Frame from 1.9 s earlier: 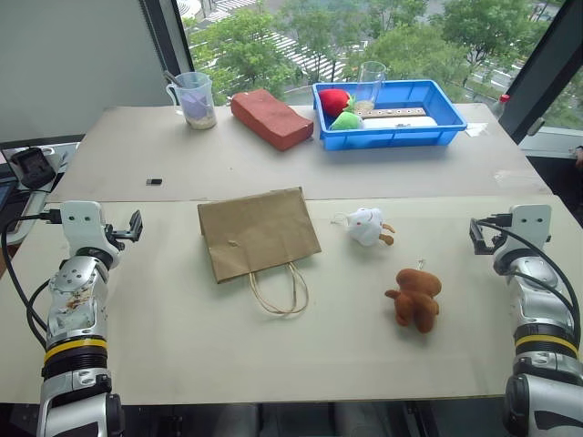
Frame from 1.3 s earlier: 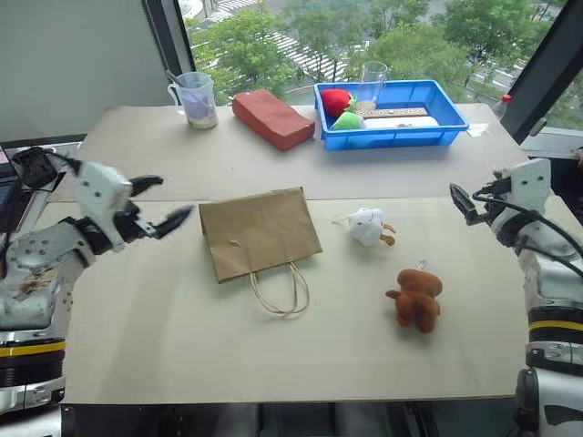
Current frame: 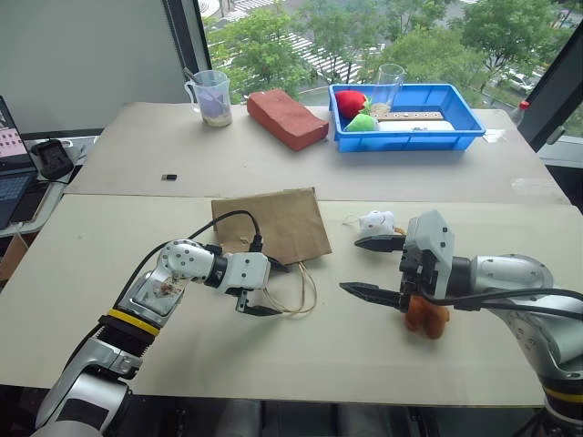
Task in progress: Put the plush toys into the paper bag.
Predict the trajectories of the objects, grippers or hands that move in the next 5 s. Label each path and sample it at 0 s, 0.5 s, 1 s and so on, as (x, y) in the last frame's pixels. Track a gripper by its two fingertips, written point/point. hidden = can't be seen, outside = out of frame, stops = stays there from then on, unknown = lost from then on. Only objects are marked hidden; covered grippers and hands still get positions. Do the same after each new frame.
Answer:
brown paper bag: (271, 234) (271, 234) (271, 234) (270, 233) (270, 231) (268, 227) (265, 223) (253, 201) (252, 202) (254, 201) (264, 198)
white plush toy: (380, 230) (380, 230) (380, 230) (380, 230) (379, 230) (375, 230) (373, 229) (370, 228) (368, 228) (368, 228) (374, 230)
left gripper: (282, 312)/(289, 271) (282, 307)/(288, 266) (280, 310)/(289, 269) (283, 303)/(286, 289) (291, 284)/(291, 281) (293, 243)/(292, 239) (293, 207)/(292, 202) (252, 113)/(250, 109) (253, 120)/(251, 116) (267, 157)/(265, 152) (269, 162)/(267, 157)
right gripper: (339, 284)/(353, 243) (340, 282)/(354, 241) (340, 281)/(354, 240) (340, 279)/(356, 239) (328, 273)/(342, 238) (297, 255)/(306, 237) (271, 244)/(276, 239) (270, 244)/(274, 239) (270, 240)/(274, 235) (262, 229)/(269, 218) (334, 243)/(357, 212)

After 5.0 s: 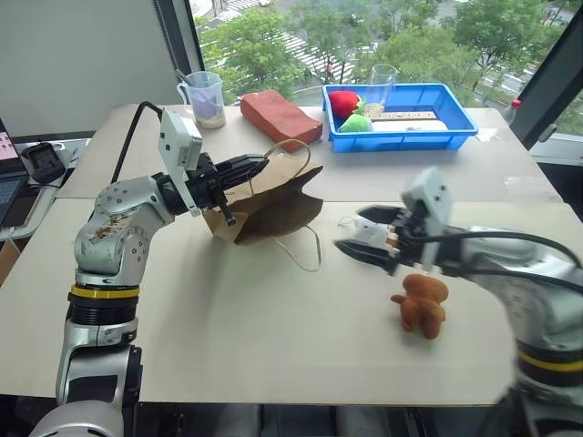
brown paper bag: (264, 198) (264, 201) (265, 203) (265, 204) (260, 211) stops
brown plush toy: (422, 305) (421, 303) (365, 272) (309, 240) (270, 230) (252, 231) stops
white plush toy: (374, 230) (374, 230) (374, 230) (374, 230) hidden (369, 227) (367, 226) (368, 226) (340, 229) (316, 225) (295, 218)
left gripper: (269, 162)/(267, 157) (269, 168)/(267, 163) (274, 166)/(272, 162) (279, 165)/(277, 161) (283, 165)/(282, 161) (283, 164)/(281, 160) (276, 167)/(275, 162) (274, 168)/(273, 164) (273, 167)/(271, 163) (275, 169)/(273, 165) (279, 172)/(276, 167)
right gripper: (334, 243)/(357, 212) (411, 299)/(434, 274) (360, 266)/(375, 249) (309, 233)/(316, 224) (263, 220)/(271, 210) (258, 227)/(271, 209) (339, 230)/(358, 213) (358, 230)/(373, 218) (337, 232)/(347, 222) (319, 237)/(331, 223) (303, 242)/(320, 224)

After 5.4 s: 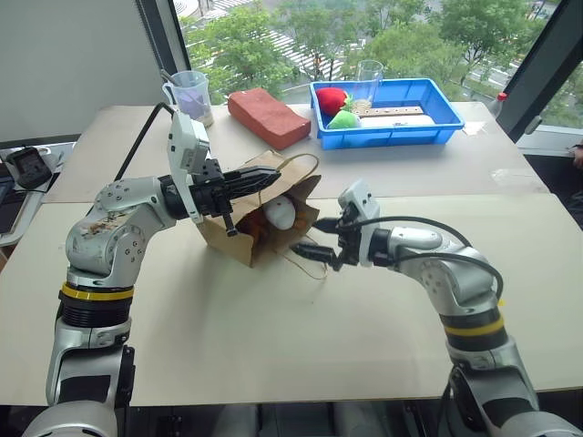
brown paper bag: (259, 209) (260, 209) (264, 201) (274, 203) (282, 206) (282, 206) (287, 206) (291, 207) (297, 211) (305, 220) (318, 238)
brown plush toy: (253, 227) (255, 227) (266, 220) hidden hidden hidden hidden hidden hidden hidden hidden
white plush toy: (279, 212) (281, 212) (284, 194) hidden hidden hidden hidden hidden hidden hidden hidden
left gripper: (281, 174)/(279, 169) (281, 174)/(279, 169) (288, 145)/(285, 141) (297, 150)/(295, 146) (298, 161)/(295, 153) (251, 188)/(228, 154) (257, 215)/(239, 185) (276, 232)/(256, 198) (275, 218)/(268, 206) (279, 220)/(276, 213) (288, 242)/(282, 224)
right gripper: (290, 247)/(311, 224) (287, 275)/(299, 262) (298, 230)/(304, 225) (295, 208)/(300, 205) (287, 201)/(295, 194) (283, 208)/(308, 176) (282, 206)/(306, 173) (282, 206)/(306, 172) (289, 207)/(308, 162) (316, 215)/(331, 164) (362, 223)/(376, 176)

